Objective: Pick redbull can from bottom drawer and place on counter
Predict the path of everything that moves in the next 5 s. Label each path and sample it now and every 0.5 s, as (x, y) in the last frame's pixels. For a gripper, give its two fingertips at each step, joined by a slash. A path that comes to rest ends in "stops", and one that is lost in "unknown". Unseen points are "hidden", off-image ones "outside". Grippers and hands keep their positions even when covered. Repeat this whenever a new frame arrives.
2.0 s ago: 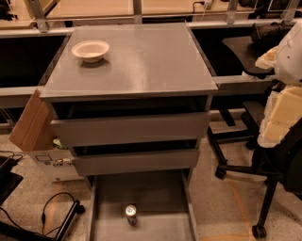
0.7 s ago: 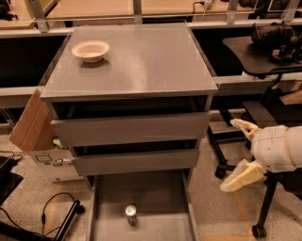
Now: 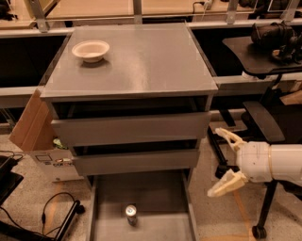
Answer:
robot gripper: (209, 194)/(217, 130) (201, 197)/(210, 137) (184, 205)/(195, 150) (169, 212)/(180, 164) (162, 217)/(172, 173) (154, 218)/(164, 176) (147, 218)/(155, 178) (139, 221)/(146, 183) (133, 225)/(140, 188) (128, 221)/(134, 193) (123, 217)/(128, 199)

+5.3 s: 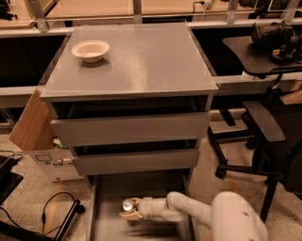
Red Bull can: (130, 211) (141, 195) (142, 188) (138, 157) (138, 113) (133, 81) (131, 67) (130, 64) (130, 64) (128, 65) (127, 65)
robot gripper: (120, 215)/(124, 202) (131, 196)/(135, 185) (130, 188)/(134, 177) (125, 157)/(129, 144) (122, 111)/(127, 99) (118, 77)/(124, 66) (117, 62)/(123, 53) (117, 59)/(123, 50) (117, 59)/(123, 50) (112, 63)/(122, 51) (110, 68)/(123, 48)

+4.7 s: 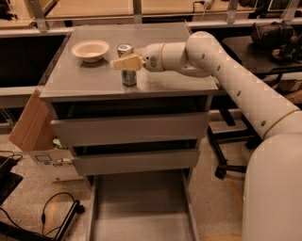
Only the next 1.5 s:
robot gripper: (111, 65)/(122, 51) (112, 66)/(125, 47) (121, 49)/(132, 31) (128, 34)/(137, 17)

